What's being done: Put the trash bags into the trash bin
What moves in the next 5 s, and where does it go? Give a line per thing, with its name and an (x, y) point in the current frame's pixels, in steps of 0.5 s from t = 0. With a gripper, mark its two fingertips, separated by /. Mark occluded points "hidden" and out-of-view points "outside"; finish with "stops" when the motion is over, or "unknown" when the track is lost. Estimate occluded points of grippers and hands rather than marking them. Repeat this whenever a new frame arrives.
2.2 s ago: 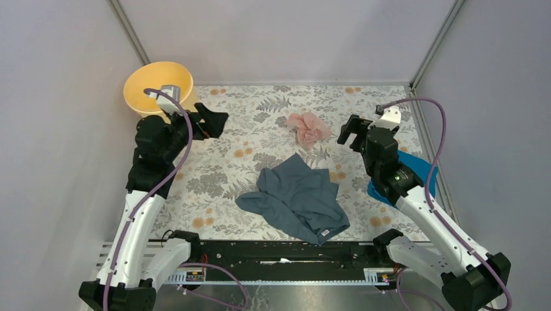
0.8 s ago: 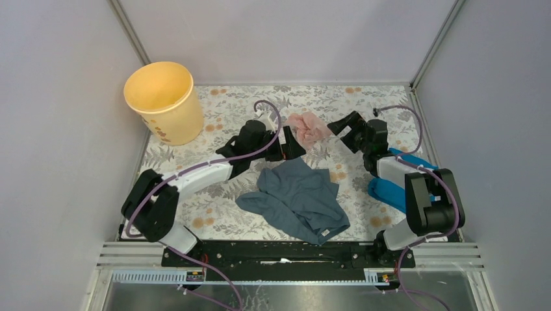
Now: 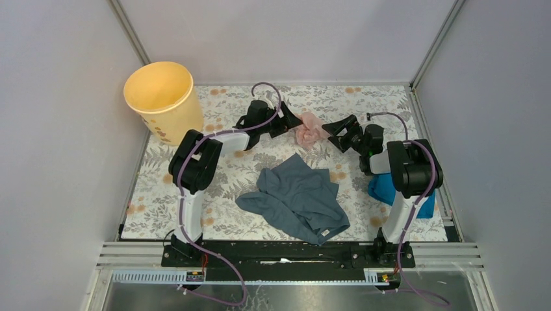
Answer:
pink plastic trash bag: (308, 129) (302, 125) (295, 128) (288, 132) (283, 136) (281, 132) (280, 126) (281, 138) stops
robot's left gripper: (288, 129)/(301, 122) (289, 120)/(291, 119) (287, 116)/(287, 116) (281, 126)/(281, 126) (253, 130)/(253, 130) (241, 130)/(241, 130) (240, 114)/(240, 114) (244, 128)/(260, 126) (240, 131)/(256, 121) (245, 138)/(257, 123) (252, 134)/(258, 119)
robot's right gripper: (322, 125)/(328, 136) (315, 121)/(322, 132) (311, 121)/(316, 130) (310, 127)/(310, 127) (320, 126)/(320, 126) (322, 121)/(322, 121) (322, 117)/(322, 117) (318, 117)/(318, 117) stops

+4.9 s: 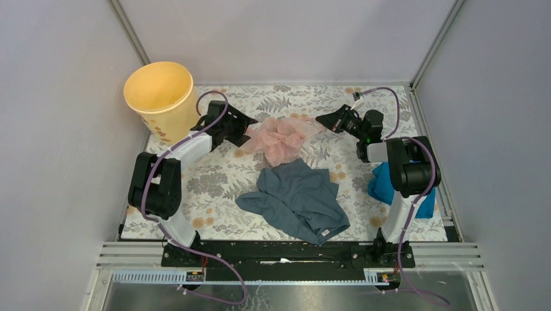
pink plastic trash bag: (279, 139) (281, 137) (283, 136) (280, 127) (274, 121) (270, 143) (262, 144) (264, 143) (268, 146) stops
robot's left gripper: (249, 136)/(256, 121) (252, 130)/(256, 120) (256, 129)/(258, 125) (259, 106)/(259, 106) (257, 89)/(257, 89) (261, 108)/(261, 108) (265, 110)/(265, 110) stops
robot's right gripper: (316, 118)/(316, 118) (316, 117)/(316, 117) (316, 117)/(316, 117) (317, 119)/(317, 119) (317, 122)/(317, 122) (307, 131)/(316, 137) (312, 142)/(320, 152) (297, 158)/(303, 164) (291, 158)/(297, 166) (291, 166)/(297, 175) (291, 165)/(296, 173)

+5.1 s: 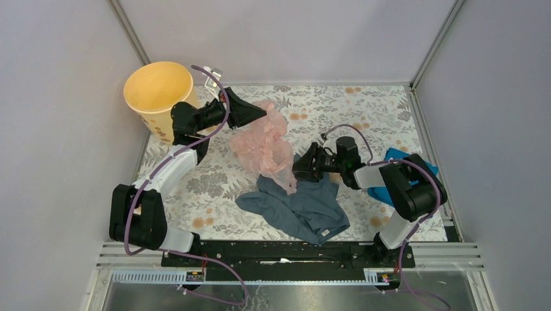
pink plastic trash bag: (264, 148) (265, 148) (264, 145) (263, 141) (265, 140) (272, 141) (275, 141) (276, 140) (275, 77) (275, 51) (273, 116)
robot's left gripper: (266, 110)/(266, 110) (266, 111)/(266, 111) (262, 112)/(262, 112) (231, 143)/(244, 141) (203, 150)/(226, 141) (218, 122)/(240, 113) (242, 112)/(262, 109) (249, 113)/(250, 113) (258, 86)/(258, 86) (199, 39)/(199, 39) (249, 58)/(249, 58)
robot's right gripper: (289, 168)/(294, 175) (286, 177)/(290, 183) (290, 163)/(290, 163) (293, 148)/(293, 148) (294, 145)/(294, 145) (295, 149)/(295, 149) (295, 150)/(295, 150) (297, 154)/(297, 154) (315, 118)/(315, 118) (324, 72)/(324, 72) (298, 88)/(298, 88)

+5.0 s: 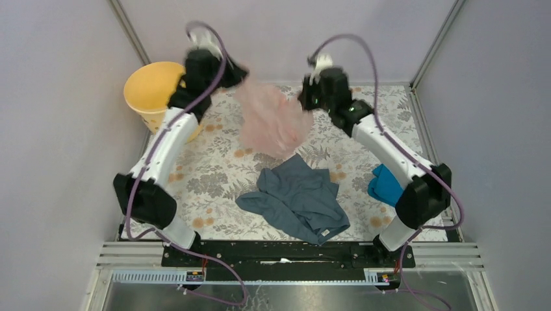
pink plastic trash bag: (272, 119) (284, 61) (275, 89) (271, 45) (273, 103) (275, 59) (267, 80) (264, 72) (252, 91) (247, 66) (258, 83)
robot's left gripper: (249, 70)/(249, 70) (231, 84)/(231, 84) (242, 56)/(242, 56) (233, 108)/(233, 108) (221, 58)/(221, 58) (224, 125)/(224, 125) (210, 43)/(210, 43) (235, 139)/(235, 139) (192, 72)/(192, 72) (226, 140)/(226, 140) (196, 94)/(196, 94)
robot's right gripper: (299, 97)/(299, 97) (311, 90)/(311, 90) (308, 63)/(308, 63) (301, 105)/(301, 105) (307, 65)/(307, 65) (301, 122)/(301, 122) (318, 57)/(318, 57) (301, 136)/(301, 136) (314, 65)/(314, 65) (299, 150)/(299, 150) (311, 96)/(311, 96)

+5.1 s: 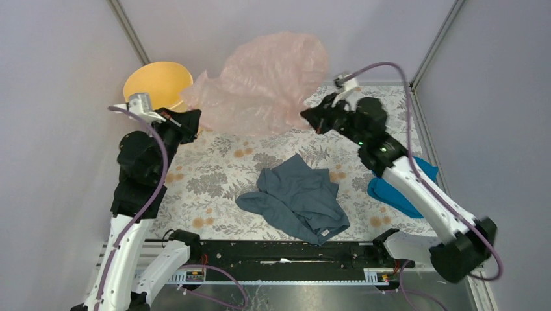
pink plastic trash bag: (261, 88) (247, 136) (236, 165) (234, 171) (225, 170) (219, 172) (217, 174) (221, 173) (234, 158) (283, 130) (334, 139)
robot's left gripper: (199, 109)/(199, 109) (232, 107)/(232, 107) (272, 117)/(272, 117) (274, 119)/(274, 119) (274, 130)/(274, 130) (282, 159)/(282, 159) (281, 161)/(281, 161) (274, 163)/(283, 160) (197, 101)/(225, 95) (178, 86)/(204, 78) (181, 88)/(198, 85)
robot's right gripper: (301, 112)/(301, 112) (272, 117)/(272, 117) (271, 144)/(276, 140) (269, 143)/(279, 136) (292, 140)/(307, 140) (279, 162)/(287, 168) (266, 171)/(275, 174) (264, 176)/(265, 176) (272, 159)/(272, 159) (316, 116)/(316, 116) (343, 123)/(343, 123)

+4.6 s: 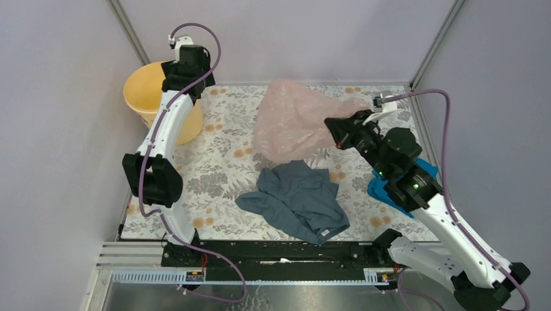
pink plastic trash bag: (300, 121) (341, 146) (352, 170) (342, 163) (345, 163) (349, 160) (322, 112) (274, 65) (250, 62) (277, 84) (276, 91)
yellow trash bin: (164, 102) (163, 104) (159, 111) (186, 108) (255, 116) (259, 122) stops
robot's left gripper: (177, 87)/(202, 79) (182, 91)/(199, 88) (191, 92)/(193, 91) (218, 92)/(220, 92) (287, 114)/(288, 115) (275, 111)/(296, 121) (219, 93)/(251, 97) (194, 96)/(227, 92) (187, 96)/(220, 90) (189, 89)/(222, 83) (221, 37)/(250, 32)
robot's right gripper: (326, 119)/(326, 119) (344, 124)/(344, 124) (335, 132)/(335, 132) (333, 132)/(333, 132) (343, 130)/(343, 130) (350, 128)/(350, 128) (320, 65)/(320, 65) (273, 0)/(273, 0) (295, 70)/(295, 70) (318, 79)/(318, 79) (303, 94)/(303, 94)

